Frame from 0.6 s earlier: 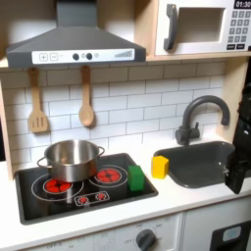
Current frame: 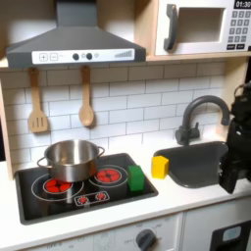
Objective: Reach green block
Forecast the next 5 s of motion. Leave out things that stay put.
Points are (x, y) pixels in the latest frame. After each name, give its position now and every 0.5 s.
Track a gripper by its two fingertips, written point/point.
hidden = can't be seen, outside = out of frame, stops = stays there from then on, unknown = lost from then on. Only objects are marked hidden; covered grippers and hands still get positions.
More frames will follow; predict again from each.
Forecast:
gripper: (228, 189)/(249, 181) (207, 177)/(228, 170) (181, 167)/(202, 162) (161, 161)/(181, 156) (143, 159)/(163, 155) (131, 162)/(151, 158) (127, 168)/(146, 164) (124, 174)/(143, 169) (122, 177)/(141, 172) (124, 179)/(143, 175) (124, 183)/(142, 178)

